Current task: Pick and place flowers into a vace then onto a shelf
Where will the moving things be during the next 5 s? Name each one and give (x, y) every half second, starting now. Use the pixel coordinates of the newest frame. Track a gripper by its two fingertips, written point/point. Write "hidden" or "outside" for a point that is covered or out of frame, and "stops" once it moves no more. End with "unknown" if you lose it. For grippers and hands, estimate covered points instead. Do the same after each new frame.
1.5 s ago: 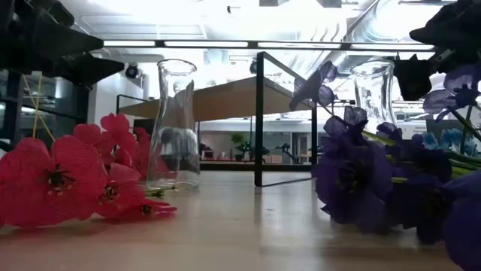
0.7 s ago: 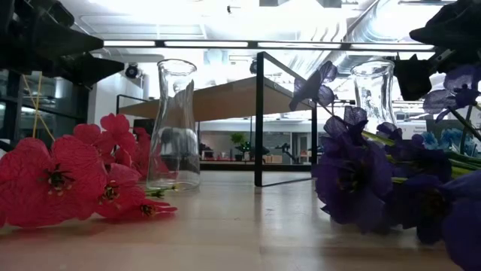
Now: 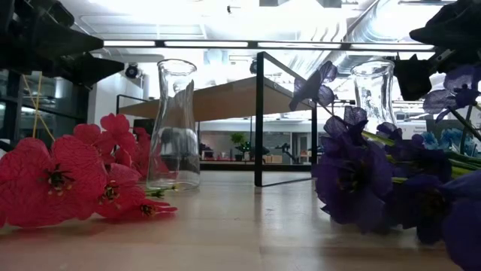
robot's left gripper: (125, 57)/(102, 29) (125, 57)/(102, 29) (125, 57)/(101, 29) (123, 8)/outside outside outside outside outside outside outside outside
robot's right gripper: (412, 35)/(384, 63) (412, 35)/(384, 63) (411, 36)/(383, 63) outside/(385, 30) outside outside outside outside outside outside outside

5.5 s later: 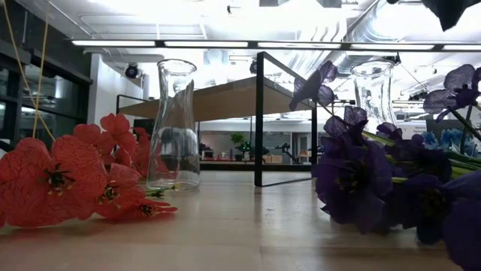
blue flower bunch: (453, 146) (453, 146) (453, 146) (453, 146) (453, 146) (453, 146) (453, 146) (453, 146) (453, 146) (447, 147) (438, 130)
robot's right gripper: (431, 12)/(449, 33) (430, 24)/(461, 36) (421, 39)/(462, 43) (441, 108)/outside (448, 150)/outside (428, 156)/(478, 157) (425, 168)/(475, 167) (432, 181)/(476, 178) (440, 180)/(464, 179) (451, 180)/(457, 179) (440, 155)/(441, 155)

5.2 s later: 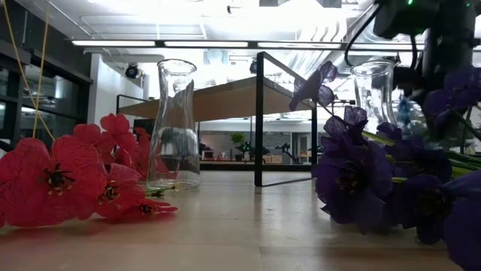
blue flower bunch: (434, 122) (398, 76) (362, 30) (340, 3) hidden hidden hidden hidden (378, 14) (376, 19) (372, 20)
robot's right gripper: (438, 138)/(440, 138) (430, 65)/(431, 65) (380, 9)/(380, 9) outside outside outside outside outside outside outside outside

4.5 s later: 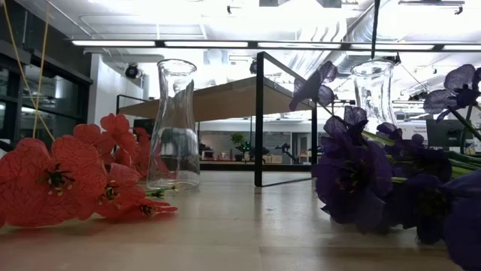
blue flower bunch: (376, 19) (372, 20) (368, 22) (367, 25) (368, 28) (365, 31) (359, 36) (350, 45) stops
robot's right gripper: outside outside outside outside outside outside/(356, 4) outside/(362, 16) outside/(369, 17) outside/(384, 8) outside/(401, 3) outside/(393, 7)

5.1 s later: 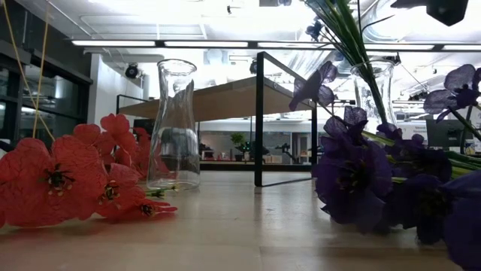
robot's right gripper: outside/(391, 7) outside outside outside outside outside outside (370, 41)/(387, 44) (384, 73)/(402, 72) (365, 74)/(383, 76) (361, 93)/(380, 92)

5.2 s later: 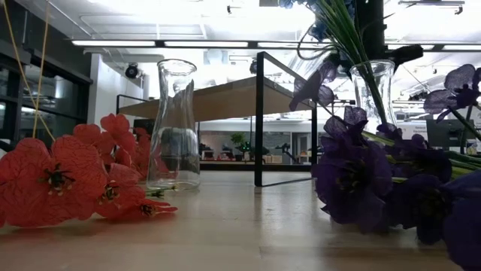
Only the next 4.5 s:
robot's right gripper: (366, 102)/(384, 99) (362, 108)/(380, 107) (355, 127)/(372, 125) (366, 126)/(382, 123) (364, 106)/(381, 106) (378, 122)/(398, 128) (364, 130)/(382, 138) (358, 146)/(376, 153) (359, 159)/(378, 164) (363, 175)/(377, 178)

